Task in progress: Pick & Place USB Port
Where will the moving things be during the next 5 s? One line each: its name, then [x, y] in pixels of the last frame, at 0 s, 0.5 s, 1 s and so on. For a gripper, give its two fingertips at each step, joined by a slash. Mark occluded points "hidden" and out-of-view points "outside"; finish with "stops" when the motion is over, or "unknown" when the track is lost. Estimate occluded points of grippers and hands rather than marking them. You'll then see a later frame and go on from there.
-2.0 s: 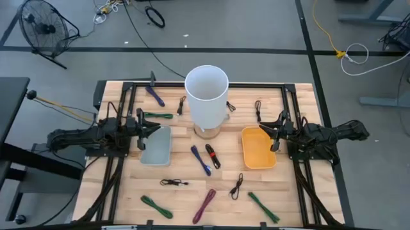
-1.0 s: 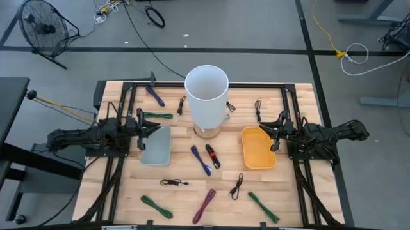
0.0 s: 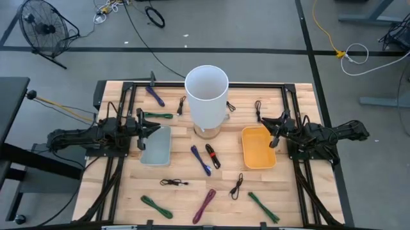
robot's right gripper: [260, 121]/[261, 118] [261, 118]/[263, 116] [264, 117]/[265, 114] [281, 98]/[282, 96] [280, 77]/[288, 72] [273, 78]/[286, 72] [262, 95]/[272, 89] [254, 109]/[263, 105] [253, 114]/[262, 110] [254, 115]/[263, 111] [256, 114]/[258, 113]

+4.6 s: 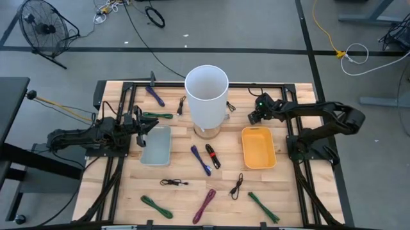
black USB cable: [258, 111] [258, 111] [260, 98] [262, 104] [257, 135] [257, 146] [258, 143] [256, 144] [254, 145] stops
robot's right gripper: [253, 115]/[262, 111] [256, 113]/[257, 113] [257, 96]/[257, 96] [265, 105]/[266, 104] [257, 143]/[257, 143] [261, 146]/[261, 145] [260, 145]/[261, 144] [261, 140]/[265, 135] [260, 142]/[263, 136] [246, 168]/[247, 162] [251, 186]/[254, 181]

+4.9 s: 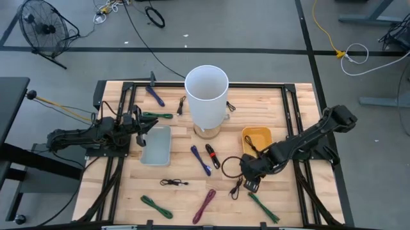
green cable bundle: [264, 208] [264, 208] [264, 208] [264, 208] [262, 204] [254, 190] [236, 164] [219, 142] [214, 134] [214, 132] [213, 130]
robot's left gripper: [158, 119]/[159, 121] [159, 121]/[159, 124] [159, 121]/[159, 124] [159, 121]/[159, 124] [159, 121]/[159, 124] [157, 120]/[157, 122] [163, 123]/[162, 126] [197, 129]/[196, 132] [212, 131]/[210, 137] [212, 126]/[210, 137] [213, 125]/[211, 135]
robot's right gripper: [249, 181]/[252, 176] [260, 201]/[264, 196] [260, 210]/[264, 205] [261, 210]/[264, 205] [263, 206]/[264, 206] [257, 192]/[257, 192] [234, 162]/[234, 162] [220, 139]/[220, 139] [214, 133]/[214, 133] stops

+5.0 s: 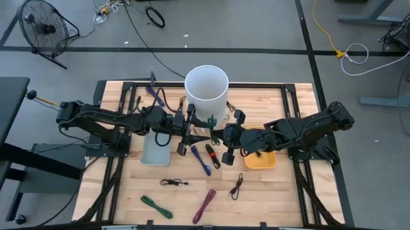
green cable bundle: [213, 130] [210, 133] [208, 134] [194, 131] [166, 135] [159, 140] [158, 145] stops
robot's left gripper: [213, 125]/[211, 135] [213, 125]/[211, 135] [212, 131]/[212, 132] [200, 127]/[200, 128] [167, 132]/[168, 133] [157, 135]/[158, 136] [155, 128]/[159, 132] [146, 102]/[151, 106] [148, 97]/[153, 97] [157, 99]/[162, 98] [155, 99]/[160, 97]
robot's right gripper: [212, 135]/[212, 135] [208, 139]/[208, 139] [209, 140]/[210, 136] [214, 144]/[216, 136] stops

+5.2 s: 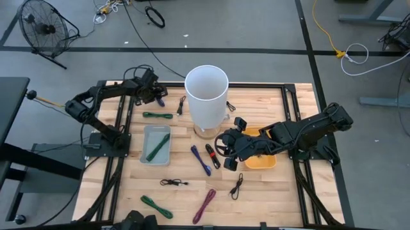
blue cable bundle: [155, 96] [155, 96] hidden hidden hidden [161, 100] [152, 124] [153, 140] [152, 140] [148, 148] [147, 150]
robot's left gripper: [155, 99]/[160, 98] [156, 101]/[161, 99] [163, 102]/[168, 101] [164, 103]/[165, 103] [164, 95]/[165, 95] [156, 112]/[157, 112] [144, 136]/[144, 137] [145, 153]/[145, 153] [144, 149]/[144, 150] [145, 146]/[147, 148] [143, 134]/[144, 136]

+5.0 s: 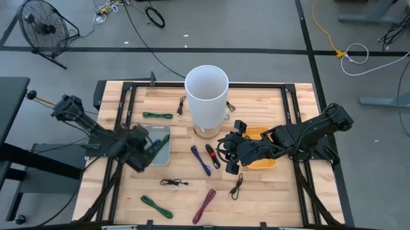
robot's left gripper: [143, 134]/[144, 136] [148, 115]/[150, 117] [155, 115]/[156, 117] [157, 111]/[162, 115] [159, 116]/[164, 120] [163, 118]/[164, 119] [168, 115]/[168, 115] [167, 115]/[169, 119] [172, 113]/[175, 118] [172, 114]/[175, 120] [172, 116]/[175, 122]

